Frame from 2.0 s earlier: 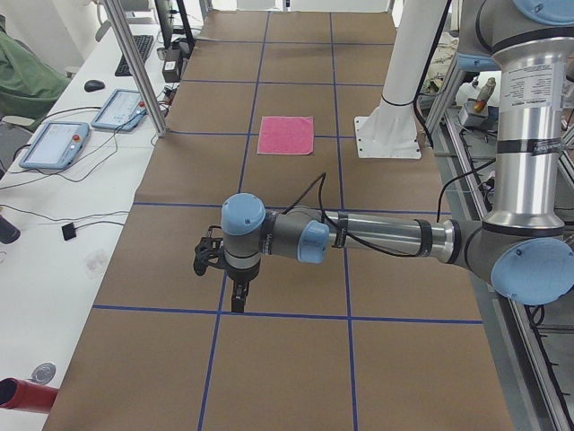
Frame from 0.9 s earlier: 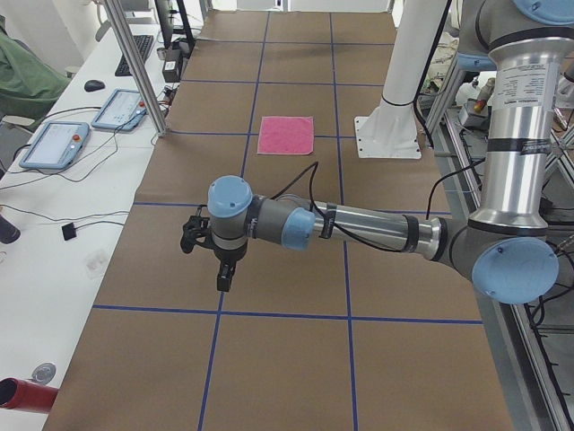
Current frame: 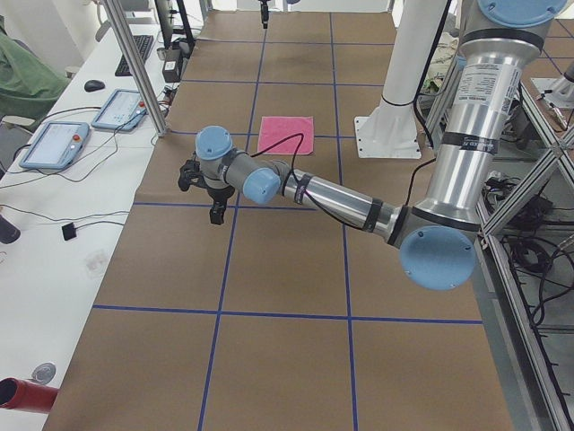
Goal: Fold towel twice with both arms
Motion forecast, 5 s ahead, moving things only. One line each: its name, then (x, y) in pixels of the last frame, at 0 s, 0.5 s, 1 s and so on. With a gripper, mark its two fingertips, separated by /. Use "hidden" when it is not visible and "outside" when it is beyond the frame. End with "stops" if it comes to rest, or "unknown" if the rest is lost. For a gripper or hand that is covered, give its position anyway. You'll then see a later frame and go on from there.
robot's left gripper: (223, 216)/(231, 191) (247, 175)/(246, 153) (281, 150)/(274, 131) (307, 148)/(299, 131) (309, 154)/(302, 139) (310, 155)/(304, 141) (311, 154)/(306, 142) (311, 154)/(307, 144) (309, 149)/(309, 148) stops
robot's right gripper: (265, 32)/(263, 27) (263, 52)/(265, 48) (271, 68)/(273, 64) (283, 85)/(286, 82) (289, 93)/(291, 89) (290, 93)/(292, 89) (289, 93)/(291, 89) (289, 93)/(291, 89) (289, 93)/(291, 89) (289, 93)/(291, 90) (293, 102)/(298, 98)

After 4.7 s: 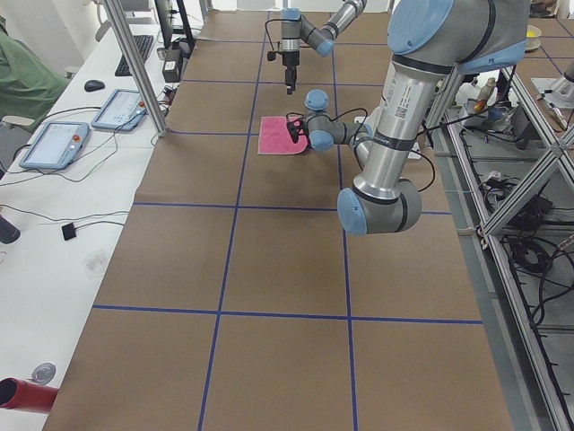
robot's right gripper: (290, 95)/(293, 91) (297, 107)/(301, 103) (303, 114)/(307, 109) (304, 118)/(308, 112) (304, 119)/(308, 114) (306, 120)/(309, 114) (306, 121)/(309, 115) stops

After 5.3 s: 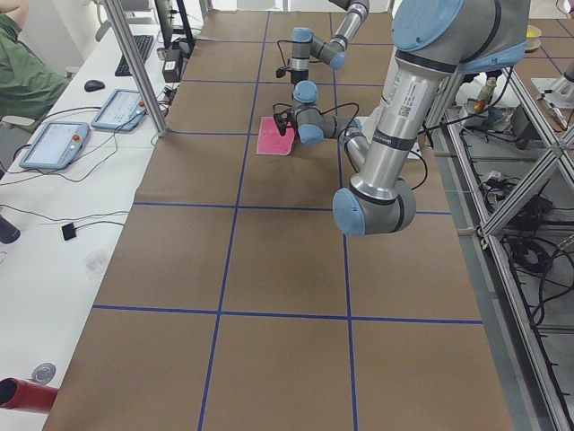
robot's left gripper: (298, 138)/(298, 138) (285, 137)/(285, 136) (276, 140)/(276, 140) (273, 146)/(273, 145) (273, 144)/(273, 144) (272, 144)/(272, 143) (271, 144)/(271, 144) (270, 146)/(270, 146) (269, 147)/(269, 147) (270, 148)/(267, 142) (271, 151)/(263, 134)
robot's right gripper: (299, 114)/(299, 114) (287, 108)/(287, 108) (279, 110)/(279, 110) (276, 111)/(276, 111) (273, 112)/(273, 111) (271, 113)/(271, 113) (271, 113)/(271, 113) (270, 114)/(270, 114) (270, 114)/(270, 114) (267, 113)/(269, 112) (259, 107)/(267, 103)

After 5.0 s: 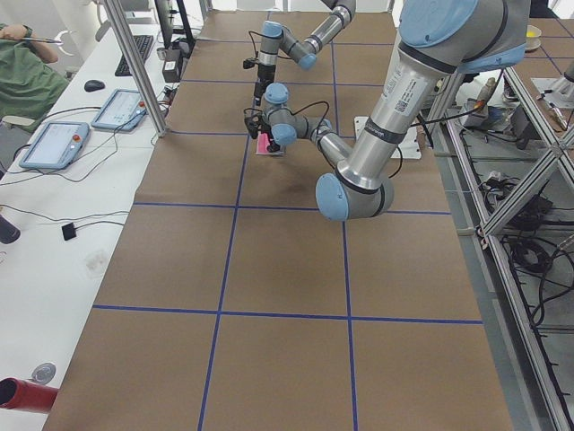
robot's left gripper: (271, 151)/(263, 134) (272, 148)/(263, 132) (274, 148)/(265, 132) (273, 146)/(264, 130) (270, 142)/(262, 127) (267, 138)/(259, 123) (262, 134)/(253, 118) (254, 129)/(246, 112) (239, 122)/(230, 106) (234, 121)/(224, 104) (239, 122)/(232, 105)
robot's right gripper: (259, 107)/(267, 103) (253, 96)/(260, 92) (249, 88)/(256, 84) (247, 84)/(254, 80) (248, 79)/(254, 75) (247, 77)/(254, 73) (247, 75)/(254, 71) (247, 73)/(254, 70) (247, 71)/(254, 68) (251, 75)/(257, 72) (261, 95)/(265, 90)

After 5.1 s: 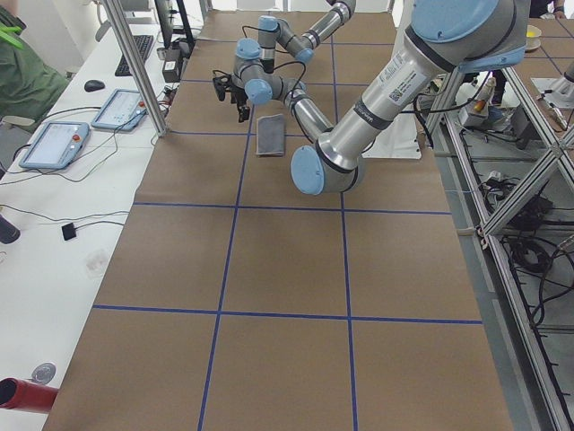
pink and grey towel: (271, 136) (271, 136) (271, 136) (271, 136) (271, 136) (271, 136) (273, 137) (282, 141) (291, 145) (294, 148) (296, 150)
robot's left gripper: (240, 122)/(233, 104) (241, 121)/(234, 104) (241, 121)/(235, 103) (241, 121)/(234, 104) (240, 121)/(234, 103) (240, 121)/(233, 104) (238, 121)/(232, 104) (235, 122)/(229, 105) (234, 126)/(228, 108) (233, 129)/(227, 111) (229, 129)/(223, 111)
robot's right gripper: (261, 100)/(266, 94) (265, 112)/(269, 104) (271, 117)/(276, 110) (275, 120)/(280, 112) (277, 121)/(281, 114) (278, 121)/(279, 118) (279, 118)/(279, 118) (296, 125)/(296, 125) (314, 135)/(314, 135) (315, 148)/(315, 147) (315, 150)/(315, 146)

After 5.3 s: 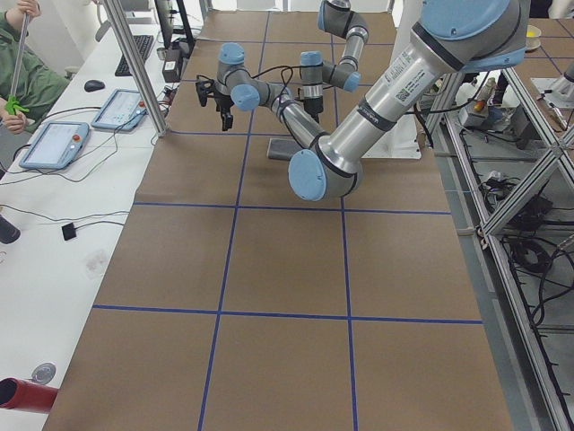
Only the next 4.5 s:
robot's left gripper: (224, 131)/(219, 113) (227, 145)/(222, 127) (250, 156)/(242, 137) (287, 159)/(277, 141) (311, 160)/(301, 143) (321, 162)/(311, 146) (325, 163)/(315, 148) (326, 164)/(318, 150) (329, 164)/(321, 152) (329, 164)/(322, 153)
robot's right gripper: (315, 145)/(315, 140) (293, 117)/(296, 113) (266, 88)/(269, 83) (257, 74)/(258, 69) stops

